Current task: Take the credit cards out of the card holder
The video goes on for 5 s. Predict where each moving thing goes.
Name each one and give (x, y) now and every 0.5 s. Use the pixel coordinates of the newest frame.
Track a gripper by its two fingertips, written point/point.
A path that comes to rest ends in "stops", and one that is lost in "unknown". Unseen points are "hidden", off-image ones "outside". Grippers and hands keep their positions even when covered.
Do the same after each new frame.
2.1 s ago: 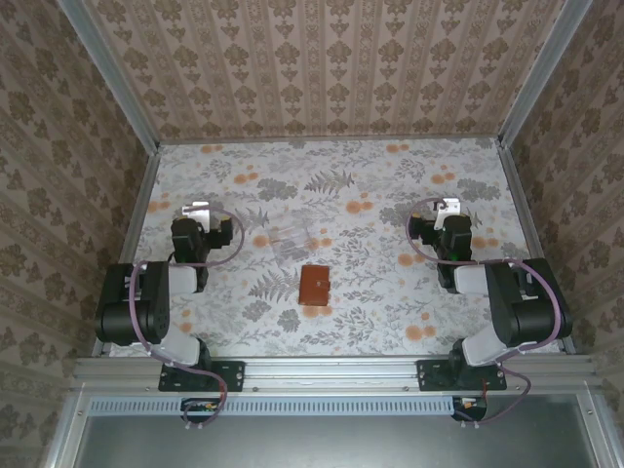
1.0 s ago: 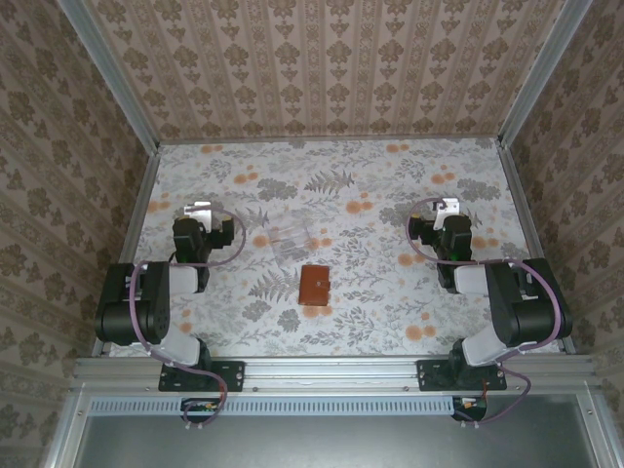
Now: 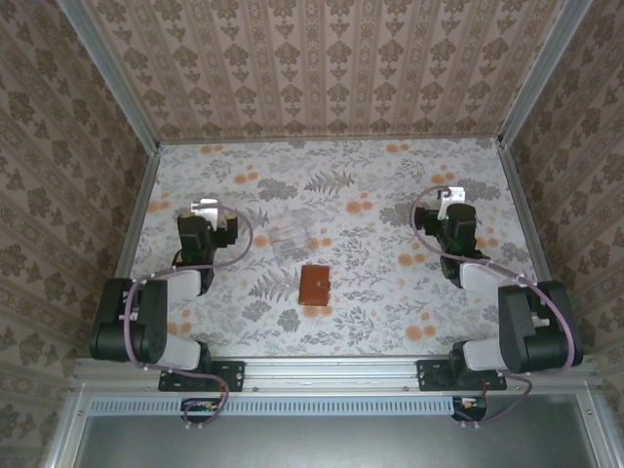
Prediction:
clear acrylic card stand: (291, 240) (291, 240) (291, 240) (291, 240) (299, 233) (307, 227) (320, 220) (328, 216) stops
robot's left gripper: (193, 215)/(228, 216) (209, 202)/(240, 200) (248, 239)/(264, 234) (266, 242)/(275, 239) (268, 241)/(272, 240) (282, 227)/(282, 227) (308, 215)/(308, 215) (311, 212)/(313, 212) (308, 209)/(313, 209) (299, 239)/(301, 239) (298, 277)/(299, 277)
robot's right gripper: (420, 205)/(455, 206) (413, 204)/(443, 207) (409, 219)/(437, 222) (407, 221)/(435, 224) (405, 221)/(433, 224) (404, 222)/(432, 225) (404, 222)/(432, 225) (404, 223)/(432, 225) (395, 224)/(423, 225) (366, 245)/(389, 242) (338, 267)/(356, 267)

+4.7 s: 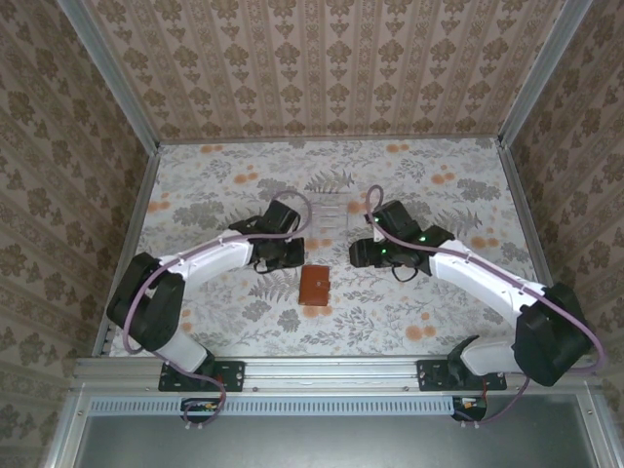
brown leather card holder: (314, 285) (314, 285) (317, 285) (321, 285) (322, 285) (319, 286) (322, 290) (330, 293) stops
robot's left gripper: (299, 260)/(300, 260) (295, 286)/(297, 285) (300, 287)/(301, 286) (305, 289)/(307, 289) (304, 290)/(306, 289) (306, 282)/(309, 281) (298, 274)/(313, 272) (311, 279)/(336, 281) (313, 282)/(345, 289) (311, 287)/(339, 292) (306, 280)/(333, 285)
robot's right gripper: (354, 256)/(373, 255) (328, 270)/(346, 270) (317, 277)/(332, 276) (317, 281)/(332, 280) (324, 281)/(329, 280) (326, 276)/(327, 276) (341, 282)/(342, 282) (362, 292)/(364, 293) stops

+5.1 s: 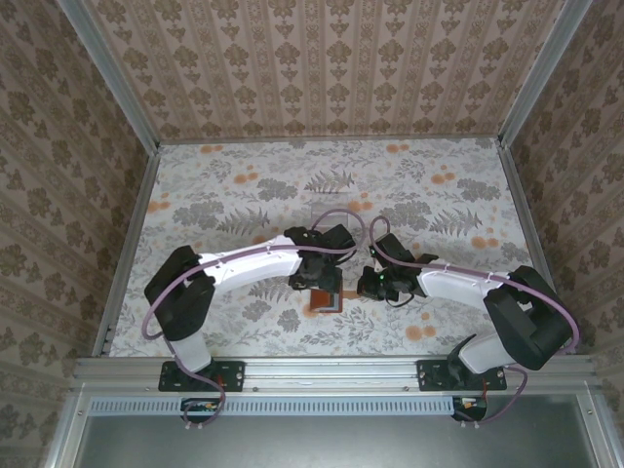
brown leather card holder: (327, 292) (322, 292) (322, 287) (330, 281) (334, 282) stops
black credit card: (325, 292) (324, 292) (326, 287) (336, 281) (341, 282) stops
robot's left gripper: (303, 281)/(329, 285) (288, 285)/(302, 286) (297, 282)/(298, 281) (307, 276)/(308, 276) (311, 278)/(313, 278) (306, 283)/(311, 283) (299, 287)/(309, 289) (294, 284)/(303, 287) (317, 267)/(325, 267) (324, 277)/(331, 276) (320, 282)/(330, 281)
robot's right gripper: (360, 291)/(361, 291) (361, 290)/(361, 290) (363, 284)/(370, 285) (361, 271)/(374, 273) (340, 275)/(352, 278) (339, 281)/(351, 284) (340, 281)/(351, 284) (343, 281)/(354, 284) (349, 280)/(360, 282) stops

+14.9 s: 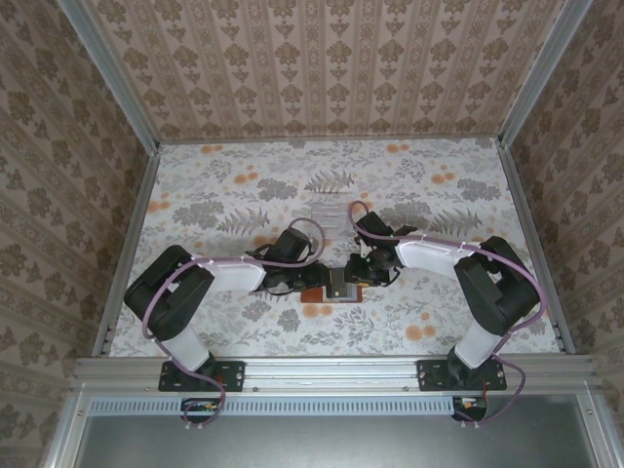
black credit card: (336, 283) (336, 283) (336, 283) (335, 283) (339, 283) (329, 283) (320, 284) (323, 283) (320, 277) (322, 249) (327, 216)
robot's left gripper: (323, 281)/(329, 280) (328, 279)/(330, 279) (321, 279)/(322, 279) (326, 281)/(327, 280) (329, 280)/(331, 280) (321, 279)/(322, 278) (309, 280)/(310, 279) (319, 282)/(323, 281) (318, 278)/(319, 278) (316, 247)/(316, 247) (326, 217)/(326, 217)
robot's right gripper: (348, 281)/(358, 282) (349, 281)/(359, 282) (350, 281)/(359, 282) (348, 279)/(361, 281) (352, 281)/(361, 282) (353, 281)/(360, 282) (353, 281)/(360, 282) (352, 281)/(360, 282) (352, 281)/(359, 282) (359, 269)/(367, 270) (378, 262)/(386, 263)

